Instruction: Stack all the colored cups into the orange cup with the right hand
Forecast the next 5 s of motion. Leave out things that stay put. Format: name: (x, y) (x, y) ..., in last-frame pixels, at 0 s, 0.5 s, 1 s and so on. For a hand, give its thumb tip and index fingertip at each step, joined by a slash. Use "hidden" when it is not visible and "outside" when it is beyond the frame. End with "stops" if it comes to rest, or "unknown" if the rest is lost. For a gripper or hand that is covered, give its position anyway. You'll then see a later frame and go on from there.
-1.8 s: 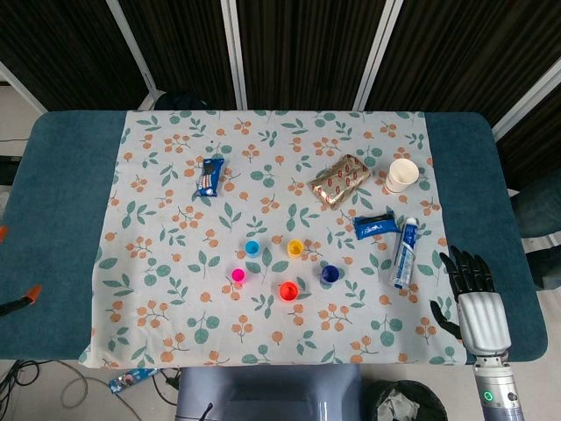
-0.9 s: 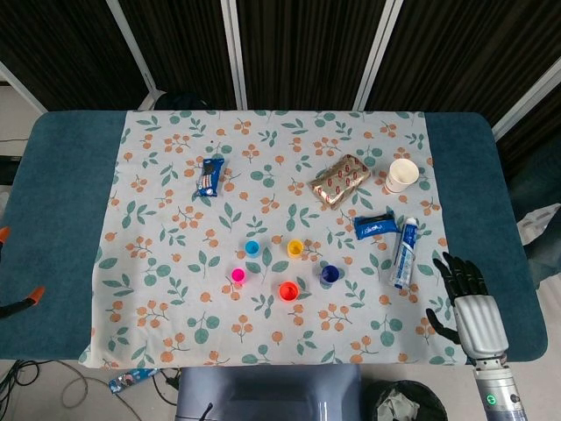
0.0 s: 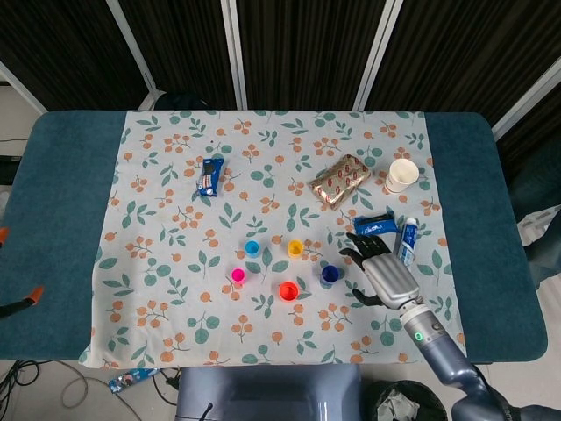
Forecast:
dark blue cup: (330, 275) (330, 275) (330, 275) (330, 275) (333, 275) (333, 275) (329, 275) (308, 285) (289, 292) stops
right five-fingered robot hand: (354, 290)/(339, 252) (330, 290)/(318, 261) (328, 285)/(319, 261) (328, 283)/(323, 266) (330, 283)/(325, 267) (330, 283)/(325, 267) (326, 283)/(321, 267) (305, 295)/(298, 277) (286, 302)/(279, 285) stops

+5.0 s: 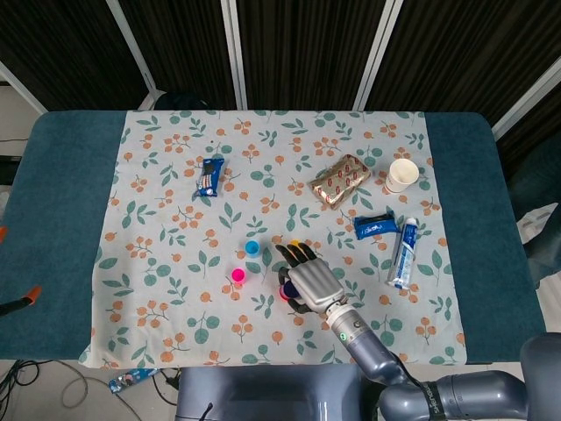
yellow cup: (295, 249) (295, 249) hidden (295, 249) (295, 249) (295, 249) (295, 250) (294, 249) (284, 260) (285, 281) (291, 290)
right five-fingered robot hand: (289, 300)/(282, 283) (290, 301)/(272, 264) (291, 289)/(274, 251) (291, 272)/(278, 237) (290, 261)/(280, 232) (293, 258)/(287, 235) (296, 259)/(292, 240) (295, 257)/(290, 240) (287, 270)/(280, 251) (289, 291)/(280, 271) (295, 300)/(285, 280)

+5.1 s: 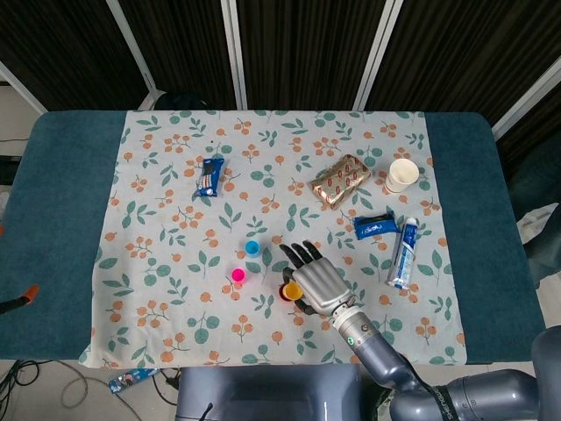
light blue cup: (252, 249) (252, 249) (252, 249) (252, 249) (252, 249) (252, 249) (252, 249) (252, 251) (249, 249) (257, 252) (272, 270)
right five-fingered robot hand: (296, 301)/(287, 282) (294, 301)/(284, 283) (292, 302)/(277, 274) (280, 289)/(266, 255) (268, 270)/(259, 241) (262, 264)/(254, 238) (259, 261)/(251, 237) (255, 259)/(250, 241) (251, 257)/(248, 240) (260, 260)/(254, 243) (275, 279)/(268, 261)

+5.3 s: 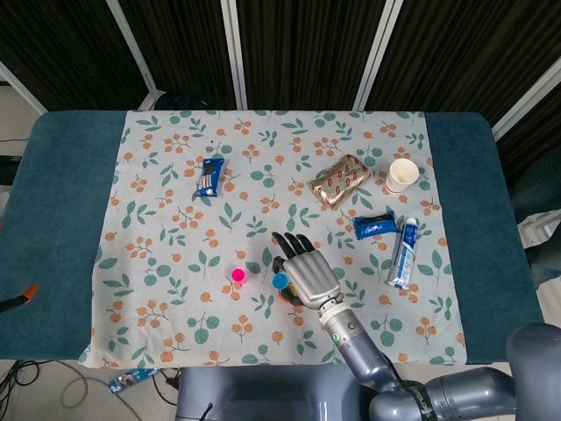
light blue cup: (280, 282) (285, 286) (287, 290) (289, 292) hidden hidden hidden (288, 292) hidden hidden (288, 292)
pink cup: (238, 276) (238, 276) (238, 276) (238, 276) (238, 276) (238, 276) (238, 276) (238, 276) (241, 273) (244, 270) (278, 276)
right five-fingered robot hand: (283, 291)/(276, 272) (289, 295)/(282, 277) (292, 299)/(284, 280) (294, 304)/(279, 271) (276, 298)/(259, 261) (254, 288)/(243, 261) (249, 285)/(240, 261) (245, 285)/(239, 265) (246, 282)/(241, 264) (248, 277)/(244, 261) (283, 285)/(278, 267)

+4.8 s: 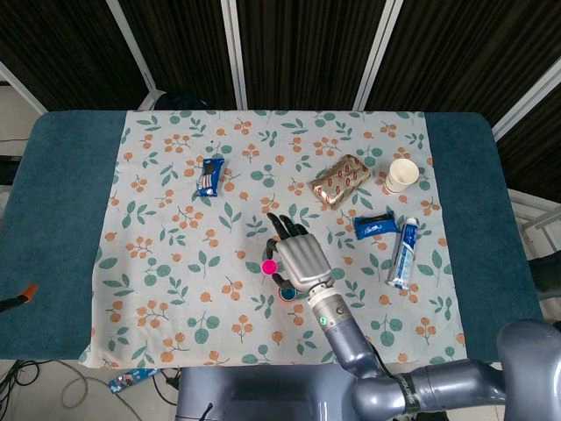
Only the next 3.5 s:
pink cup: (269, 267) (295, 294) (288, 296) (285, 292) (283, 296) (288, 292) stops
right five-fingered robot hand: (274, 275)/(270, 258) (300, 303)/(295, 284) (293, 303)/(288, 286) (290, 300)/(285, 282) (293, 301)/(289, 285) (299, 303)/(288, 273) (364, 288)/(361, 243) (427, 306)/(430, 257)

